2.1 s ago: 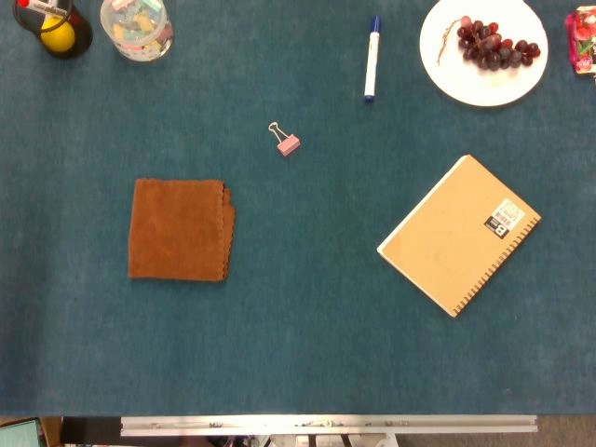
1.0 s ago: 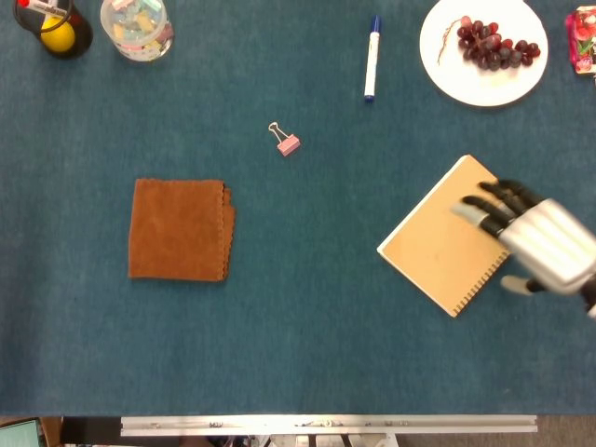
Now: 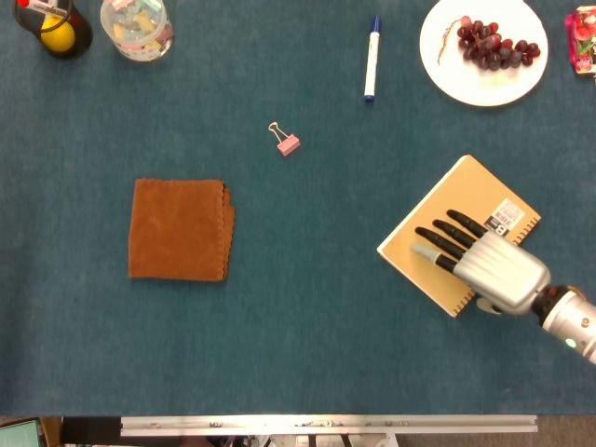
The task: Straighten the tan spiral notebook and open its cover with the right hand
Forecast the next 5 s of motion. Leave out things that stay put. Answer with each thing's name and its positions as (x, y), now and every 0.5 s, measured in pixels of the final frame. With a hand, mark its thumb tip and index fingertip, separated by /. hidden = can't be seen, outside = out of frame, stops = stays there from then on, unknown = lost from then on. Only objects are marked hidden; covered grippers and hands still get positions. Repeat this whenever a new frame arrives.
tan spiral notebook: (460, 235) (453, 223) (445, 205) (441, 188) (441, 188) (441, 188) (445, 197) (432, 237) (432, 237) (432, 237) (436, 235)
right robot hand: (478, 302)/(412, 247) (455, 288)/(392, 230) (438, 263)/(383, 197) (428, 236)/(383, 158) (458, 168)/(433, 99) (456, 157)/(433, 92) (479, 177)/(453, 113) (501, 240)/(470, 174) (445, 256)/(397, 192) (394, 296)/(324, 253) (396, 287)/(328, 244)

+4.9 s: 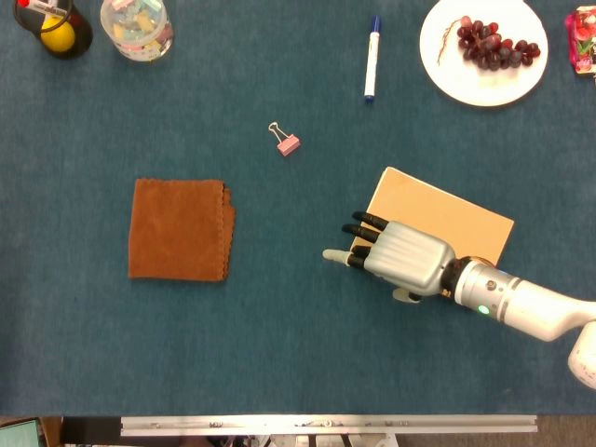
tan spiral notebook: (432, 237) (452, 223) (471, 216) (471, 216) (471, 216) (446, 218) (430, 224) (427, 225) (427, 225) (414, 219) (395, 209)
right robot hand: (393, 293)/(323, 253) (408, 260)/(346, 209) (471, 208)/(425, 136) (538, 212)/(481, 145) (542, 224)/(477, 170) (505, 251)/(437, 205) (484, 265)/(413, 218) (492, 257)/(438, 223) (476, 255)/(424, 227) (459, 248)/(420, 224) (435, 236)/(415, 218)

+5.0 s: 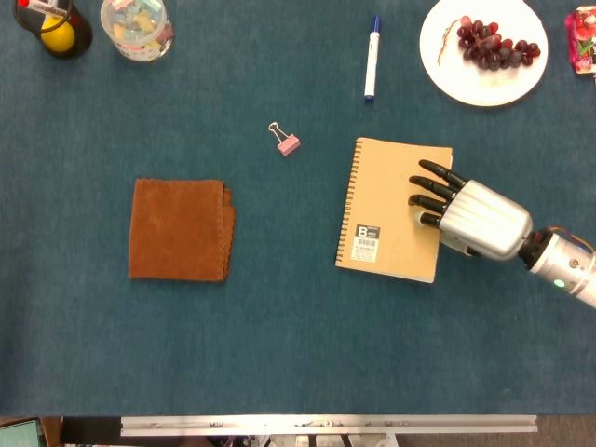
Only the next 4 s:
tan spiral notebook: (395, 209) (383, 202) (409, 202) (458, 206) (466, 212) (448, 210) (442, 210) stops
right robot hand: (435, 236)/(415, 218) (416, 219)/(404, 205) (443, 215)/(431, 203) (479, 209)/(469, 198) (432, 206)/(420, 199) (380, 208)/(358, 201) (383, 195)/(325, 164) (427, 172)/(384, 131) outside

